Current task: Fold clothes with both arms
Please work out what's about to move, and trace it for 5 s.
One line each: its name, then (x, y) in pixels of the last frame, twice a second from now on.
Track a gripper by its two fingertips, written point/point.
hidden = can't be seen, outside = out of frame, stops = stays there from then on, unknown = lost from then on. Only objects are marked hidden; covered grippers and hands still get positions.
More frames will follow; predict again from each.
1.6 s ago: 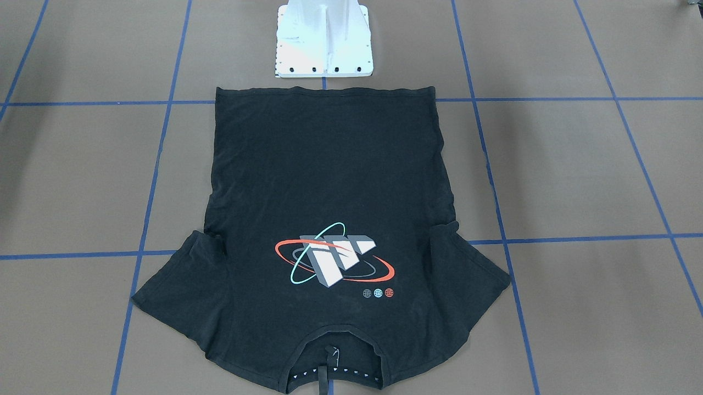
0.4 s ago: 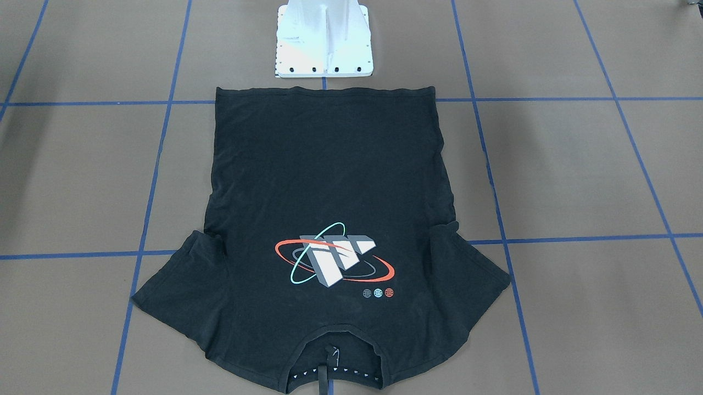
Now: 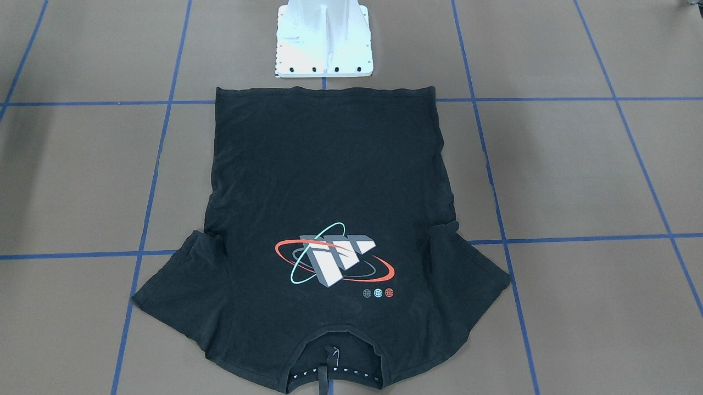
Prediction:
robot's left gripper: outside outside outside/(701, 204) outside/(700, 218) outside/(685, 231) outside/(673, 236) stops
robot's right gripper: outside outside outside (57, 248)/(10, 269) (103, 274)/(55, 293) (141, 283)/(97, 298) (161, 287)/(121, 301) (159, 288)/(121, 301) (156, 290)/(124, 300) (154, 291)/(127, 299) (147, 294)/(136, 297)

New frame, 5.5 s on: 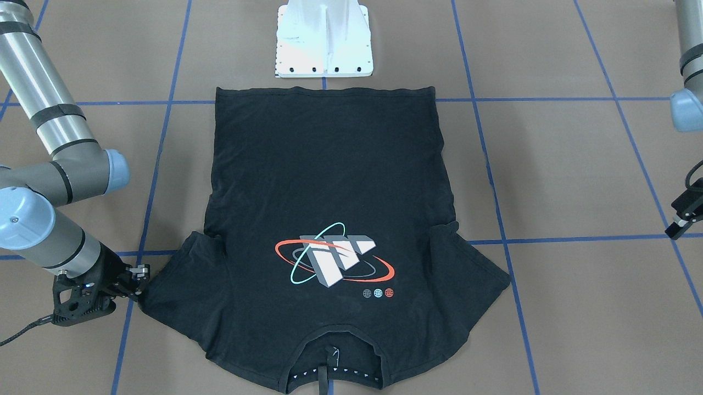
robot's left gripper: outside/(670, 237) outside/(670, 238) outside/(671, 238) outside/(671, 238) outside/(671, 238) outside/(671, 238) outside/(671, 238) outside/(661, 240) (619, 264)/(580, 255) (547, 277)/(512, 271) (521, 282)/(488, 278)
robot's right gripper: (144, 297)/(144, 297) (158, 295)/(157, 295) (190, 281)/(190, 281) (261, 265)/(261, 265) (278, 292)/(277, 292) (301, 299)/(301, 299) (313, 296)/(303, 299) (316, 298)/(277, 308) (272, 306)/(224, 318) (245, 305)/(198, 317) (242, 306)/(195, 317)

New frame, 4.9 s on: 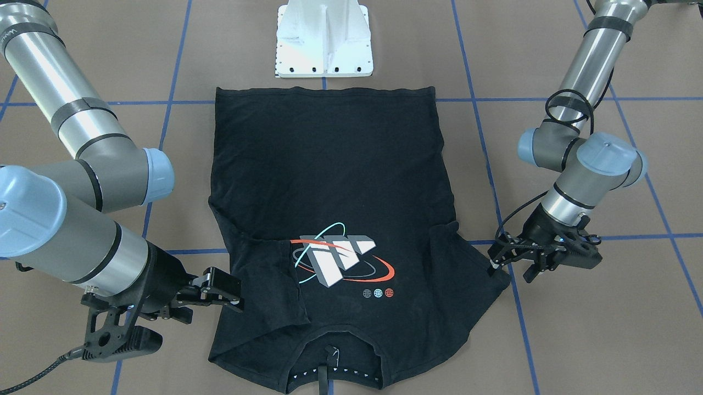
robot's left gripper: (523, 281)/(490, 276) (519, 285)/(489, 281) (516, 285)/(490, 282) (515, 285)/(492, 282) (516, 285)/(494, 283) (512, 285)/(497, 283) (510, 284)/(500, 283) (504, 284)/(504, 284) (489, 281)/(489, 280) (430, 273)/(430, 273) (381, 276)/(381, 276)

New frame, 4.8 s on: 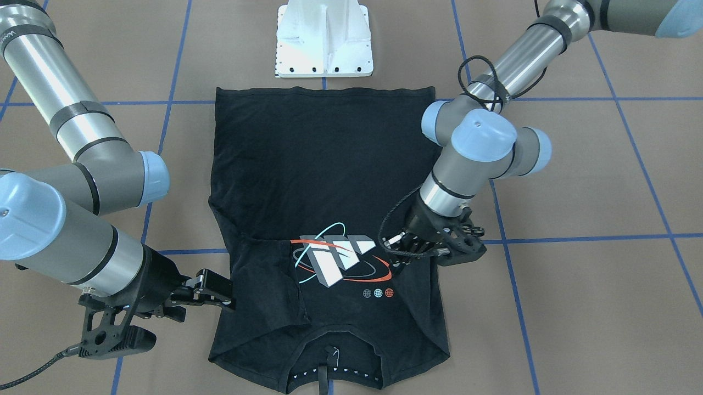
robot's left gripper: (396, 272)/(396, 272) (376, 278)/(376, 278) (372, 277)/(370, 278) (387, 266)/(352, 271) (419, 230)/(385, 232) (456, 167)/(424, 167) (480, 138)/(450, 135) (481, 134)/(452, 131) stops
robot's right gripper: (234, 305)/(189, 316) (231, 306)/(185, 316) (228, 306)/(183, 316) (228, 301)/(183, 310) (212, 262)/(170, 270) (171, 220)/(134, 226) (173, 165)/(140, 168) (205, 111)/(173, 116) (235, 86)/(204, 92) stops

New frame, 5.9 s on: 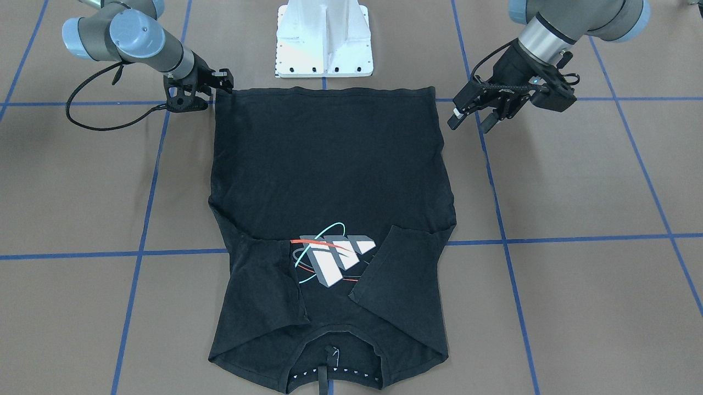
robot's left gripper: (480, 132)/(451, 128) (480, 132)/(451, 128) (481, 133)/(451, 129) (480, 130)/(451, 128) (462, 115)/(433, 114) (452, 100)/(423, 101) (443, 92)/(417, 94) (440, 92)/(417, 95) (437, 92)/(416, 94) stops
robot's right gripper: (231, 89)/(211, 92) (231, 89)/(214, 91) (224, 89)/(223, 89) (229, 85)/(228, 85) (234, 79)/(233, 79) stops

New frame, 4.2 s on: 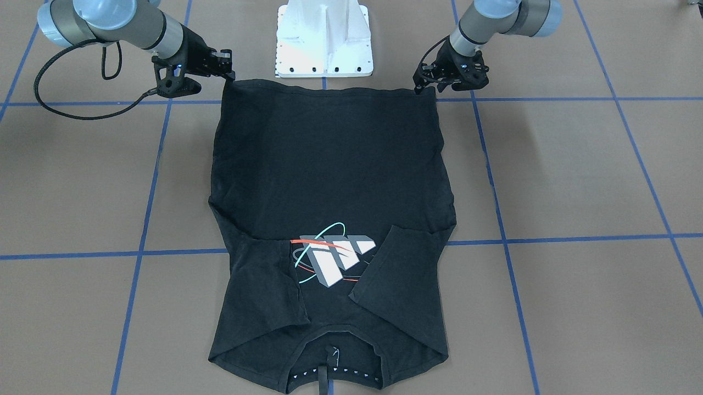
black printed T-shirt: (331, 233) (331, 233) (331, 233) (331, 232) (331, 231) (327, 209) (321, 176) (318, 176) (315, 177) (314, 188) (315, 204)
robot's left gripper: (436, 92)/(415, 93) (434, 91)/(415, 93) (433, 91)/(416, 93) (427, 91)/(420, 92) (421, 85)/(420, 85) (426, 64)/(425, 64) (431, 46)/(430, 46) (426, 27)/(425, 26) (417, 35)/(416, 35) (423, 67)/(423, 66) (440, 124)/(439, 123)
robot's right gripper: (233, 76)/(232, 76) (232, 77)/(232, 77) (232, 77)/(231, 77) (231, 77)/(230, 77) (227, 72)/(226, 73) (221, 47)/(220, 47) (197, 17)/(196, 18) (179, 7)/(179, 8) (177, 37)/(177, 37) (174, 80)/(173, 80) (172, 126)/(171, 126)

